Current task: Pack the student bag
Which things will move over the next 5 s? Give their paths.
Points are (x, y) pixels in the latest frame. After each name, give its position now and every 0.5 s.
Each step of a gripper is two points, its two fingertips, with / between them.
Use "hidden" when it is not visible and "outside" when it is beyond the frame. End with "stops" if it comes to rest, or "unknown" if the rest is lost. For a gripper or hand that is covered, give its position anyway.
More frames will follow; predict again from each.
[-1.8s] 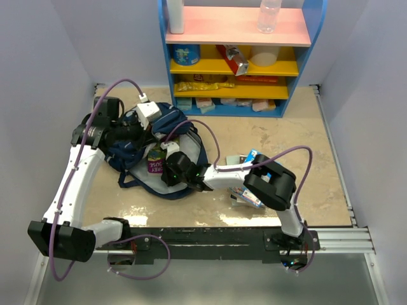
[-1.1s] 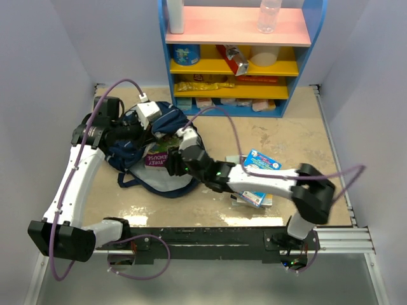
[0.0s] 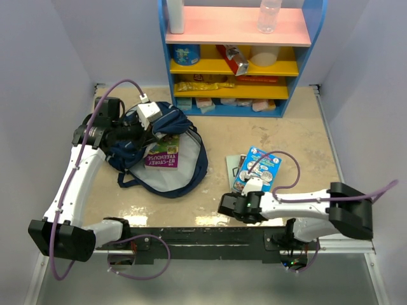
light blue book: (257, 172) (261, 168) (263, 166) (260, 163) (261, 163) (261, 163) (261, 163) (262, 160) (251, 138) (204, 137) (180, 161)
yellow book: (254, 178) (255, 173) (256, 171) stops
dark blue book: (249, 179) (251, 174) (252, 171) (253, 167) stops
pale green book: (246, 179) (249, 173) (251, 170) stops
right gripper: (219, 210)/(223, 198) (209, 199)/(213, 188) (219, 172)/(233, 155) (253, 147)/(268, 161) (269, 157)/(279, 173) (276, 157)/(282, 172) (276, 156)/(279, 168) (279, 160)/(281, 165) (263, 135)/(265, 139) (217, 128)/(220, 131) (195, 149)/(198, 152)

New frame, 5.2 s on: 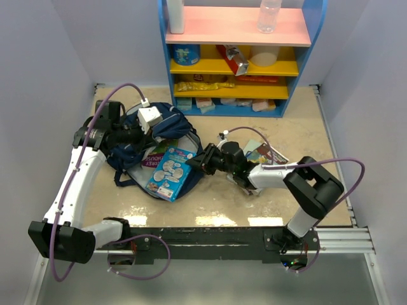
light blue book: (171, 173) (161, 156) stops
yellow book: (258, 168) (258, 168) (258, 168) (258, 168) (258, 168) (258, 168) (257, 167) (254, 166) (241, 166) (213, 165) (184, 160)
right gripper: (187, 161)/(189, 165) (176, 141)/(179, 145) (206, 145)/(212, 153) (236, 149)/(245, 162) (266, 153)/(279, 170) (273, 155)/(283, 169) (275, 156)/(280, 166) (276, 157)/(278, 162) (258, 151)/(260, 155) (225, 145)/(228, 149) (196, 139)/(199, 143)

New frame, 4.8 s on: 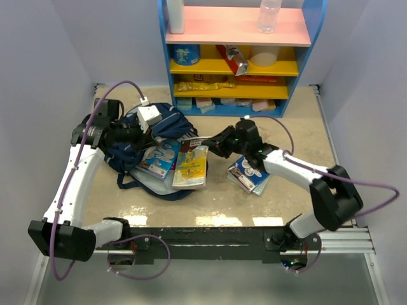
yellow book: (191, 163) (172, 156) (162, 156) stops
dark blue book: (253, 167) (253, 167) (253, 167) (253, 167) (253, 167) (253, 167) (253, 167) (252, 165) (251, 163) (238, 164) (204, 150)
right gripper: (202, 142)/(205, 146) (185, 135)/(188, 139) (184, 129)/(186, 147) (181, 147)/(185, 152) (180, 166)/(186, 157) (259, 141)/(271, 158) (266, 155)/(277, 170) (267, 155)/(274, 165) (271, 158)/(274, 162) (257, 152)/(259, 156) (223, 132)/(226, 136)

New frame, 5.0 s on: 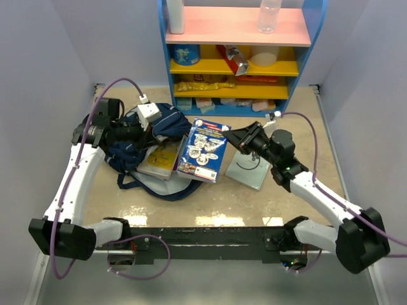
dark blue book: (203, 150) (189, 163) (175, 176) (163, 152) (158, 150) stops
left gripper: (155, 142)/(156, 140) (154, 139)/(156, 137) (153, 137)/(155, 134) (153, 137)/(155, 134) (153, 137)/(155, 135) (153, 138)/(155, 136) (157, 135)/(164, 130) (161, 132)/(173, 124) (174, 131)/(190, 125) (194, 139)/(206, 134) (214, 147)/(222, 144)
right gripper: (223, 132)/(226, 136) (207, 146)/(210, 150) (191, 161)/(194, 164) (178, 131)/(182, 135) (173, 133)/(178, 139) (195, 127)/(209, 141) (219, 135)/(233, 149) (243, 144)/(257, 157) (260, 151)/(274, 163) (259, 155)/(272, 167) (257, 159)/(270, 172)

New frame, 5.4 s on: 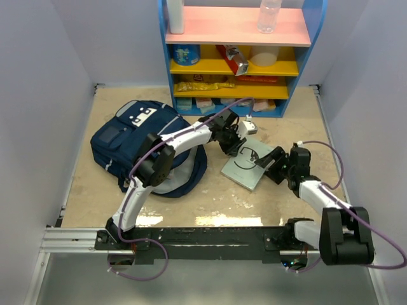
pale green book: (248, 163) (246, 160) (245, 157) (243, 154) (241, 151) (240, 143) (232, 153) (211, 170) (180, 162) (161, 154) (158, 152)
left gripper: (231, 154)/(236, 152) (231, 156)/(237, 153) (231, 158)/(237, 155) (228, 157)/(237, 153) (179, 166)/(191, 156) (168, 177)/(177, 168) (167, 170)/(171, 166) (163, 155)/(167, 152) (164, 154)/(167, 151) (167, 152)/(170, 149) (168, 152)/(171, 149)
right gripper: (256, 163)/(268, 175) (251, 161)/(262, 171) (247, 159)/(256, 167) (243, 157)/(251, 163) (241, 154)/(249, 160) (241, 146)/(249, 151) (235, 156)/(243, 161) (214, 171)/(223, 174) (184, 162)/(192, 164) (171, 150)/(178, 154) (169, 150)/(175, 156)

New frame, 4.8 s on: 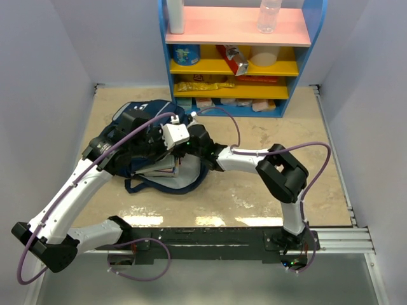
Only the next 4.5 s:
navy blue backpack: (151, 147) (149, 147) (147, 147) (145, 147) (145, 149) (148, 153) (160, 155) (168, 158) stops
left gripper: (167, 152)/(170, 149) (169, 152)/(172, 148) (171, 151)/(174, 147) (173, 150)/(176, 147) (179, 154)/(182, 151) (187, 161)/(190, 159) (204, 148)/(207, 145) (210, 142)/(213, 139) stops
right gripper: (169, 149)/(175, 154) (169, 152)/(174, 158) (169, 156)/(174, 163) (170, 160)/(173, 167) (169, 177)/(172, 179) (166, 205)/(171, 199) (163, 206)/(172, 201) (168, 202)/(175, 188) (175, 201)/(178, 187) (174, 199)/(177, 190)

